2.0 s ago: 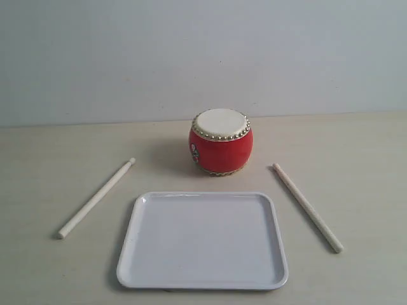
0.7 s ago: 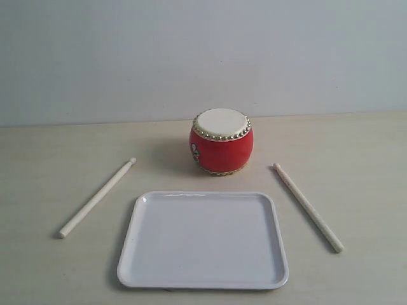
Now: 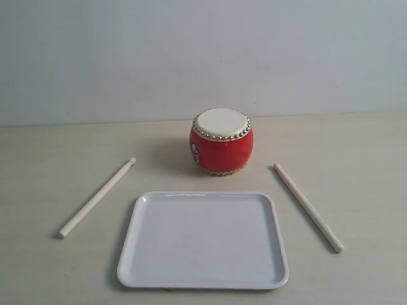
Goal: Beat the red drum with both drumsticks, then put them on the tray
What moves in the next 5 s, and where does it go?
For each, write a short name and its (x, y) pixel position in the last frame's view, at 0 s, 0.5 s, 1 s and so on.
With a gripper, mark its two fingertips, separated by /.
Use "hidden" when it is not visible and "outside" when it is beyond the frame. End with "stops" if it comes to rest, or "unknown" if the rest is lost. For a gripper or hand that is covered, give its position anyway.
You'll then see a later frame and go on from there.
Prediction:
robot's right gripper: outside outside outside outside outside (395, 112)/(395, 112) (346, 192)/(349, 192) (303, 197)/(322, 187) (310, 222)/(334, 211) (307, 229)/(331, 218) (310, 234)/(334, 224)

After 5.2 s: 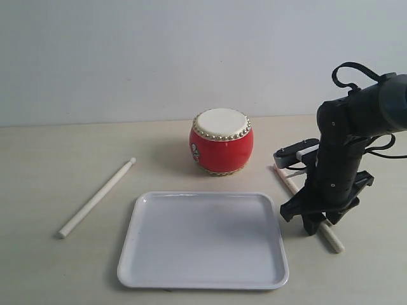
wooden drumstick: (308, 208) (306, 208) (316, 188) (335, 173) (338, 167) (335, 161) (330, 159) (327, 158) stops
robot's left gripper: outside outside outside outside outside outside outside (59, 185)/(80, 187) (78, 192)/(98, 196) (77, 204)/(103, 208) (71, 211)/(96, 218)
robot's right gripper: (309, 233)/(332, 222) (316, 230)/(325, 226) (321, 206)/(330, 202) (349, 203)/(359, 199) (347, 197)/(357, 193) (344, 191)/(354, 187) (337, 191)/(347, 187) (337, 190)/(346, 186) stops

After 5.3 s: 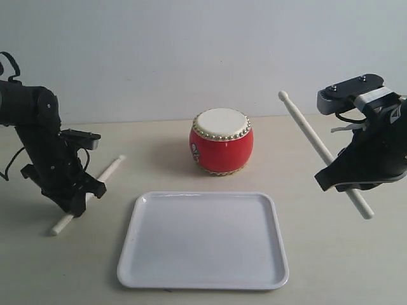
wooden drumstick: (326, 155) (298, 145) (269, 135) (263, 141) (270, 127) (272, 125) (257, 114) (258, 153) (270, 112) (271, 95) (256, 117)
wooden drumstick: (88, 195) (101, 172) (115, 148) (133, 128) (130, 148) (129, 153) (130, 156) (131, 157) (151, 132) (171, 135) (154, 146)
robot's left gripper: (75, 213)/(85, 216) (78, 178)/(86, 180) (100, 156)/(108, 160) (116, 147)/(125, 149) (113, 165)/(121, 167) (108, 181)/(116, 184) (112, 176)/(121, 178) (114, 174)/(122, 177) (124, 161)/(132, 164) (154, 182)/(160, 186) (134, 148)/(142, 152)
robot's right gripper: (335, 187)/(345, 183) (331, 200)/(341, 197) (280, 148)/(289, 146) (272, 161)/(280, 159) (276, 147)/(285, 146) (278, 165)/(288, 164) (265, 173)/(275, 172) (263, 158)/(272, 156) (272, 120)/(282, 118) (282, 120)/(292, 118) (250, 148)/(260, 147)

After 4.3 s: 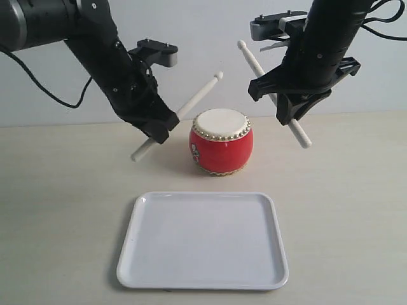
wooden drumstick: (274, 94) (266, 96) (241, 148) (249, 131) (265, 97) (272, 87) (258, 131) (249, 176) (286, 118) (291, 111) (274, 123)
wooden drumstick: (177, 116) (163, 163) (141, 122) (141, 119) (147, 125) (158, 143) (135, 122) (128, 142) (153, 149) (166, 166) (163, 128)
robot's left gripper: (156, 136)/(163, 140) (145, 185)/(151, 189) (119, 139)/(126, 143) (121, 139)/(129, 143) (125, 140)/(132, 143) (145, 196)/(151, 199) (116, 138)/(123, 142) (111, 165)/(118, 169) (137, 165)/(144, 168) (161, 168)/(168, 172) (148, 162)/(155, 165)
robot's right gripper: (282, 121)/(291, 118) (272, 123)/(282, 122) (240, 186)/(249, 185) (259, 161)/(269, 160) (263, 174)/(273, 172) (279, 121)/(289, 119) (260, 165)/(269, 163) (253, 203)/(262, 202) (288, 130)/(297, 127) (295, 145)/(305, 143) (278, 151)/(287, 149)

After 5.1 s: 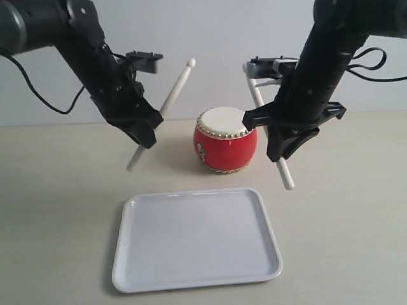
wooden drumstick: (268, 126) (246, 179) (236, 183) (229, 227) (224, 228) (220, 230) (216, 233) (213, 238) stops
wooden drumstick: (161, 115) (143, 139) (104, 186) (93, 206) (94, 202) (95, 199) (95, 196) (98, 195) (109, 199) (123, 234) (139, 238)
robot's left gripper: (145, 143)/(152, 147) (136, 157)/(143, 160) (90, 221)/(98, 222) (81, 236)/(90, 238) (84, 230)/(92, 232) (84, 229)/(93, 231) (84, 228)/(93, 230) (85, 229)/(93, 230) (105, 232)/(113, 232) (125, 276)/(132, 275) (144, 297)/(150, 295)
robot's right gripper: (271, 158)/(280, 157) (251, 201)/(260, 200) (245, 220)/(253, 215) (248, 250)/(254, 243) (229, 252)/(237, 246) (230, 255)/(238, 249) (231, 255)/(239, 249) (227, 258)/(243, 247) (223, 207)/(240, 195) (223, 231)/(244, 221) (156, 218)/(178, 217)

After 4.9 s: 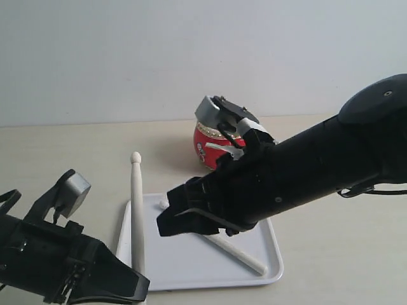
wooden drumstick: (138, 240) (141, 227) (141, 226) (142, 225) (142, 224) (139, 217) (170, 186) (231, 204) (212, 231) (199, 245) (203, 251)
robot's left gripper: (144, 295)/(150, 292) (151, 281)/(156, 279) (152, 282)/(157, 280) (152, 282)/(157, 280) (153, 281)/(157, 279) (153, 280)/(160, 278) (150, 299)/(159, 297) (99, 225)/(103, 218) (92, 203)/(92, 203) (92, 202)/(92, 202) (92, 199)/(92, 199)
robot's right gripper: (156, 229)/(178, 227) (141, 219)/(173, 221) (126, 225)/(158, 227) (120, 235)/(151, 237) (115, 223)/(143, 227) (125, 225)/(135, 226) (146, 185)/(156, 184) (234, 195)/(242, 190) (187, 239)/(194, 232) (189, 251)/(196, 244) (189, 255)/(200, 244)

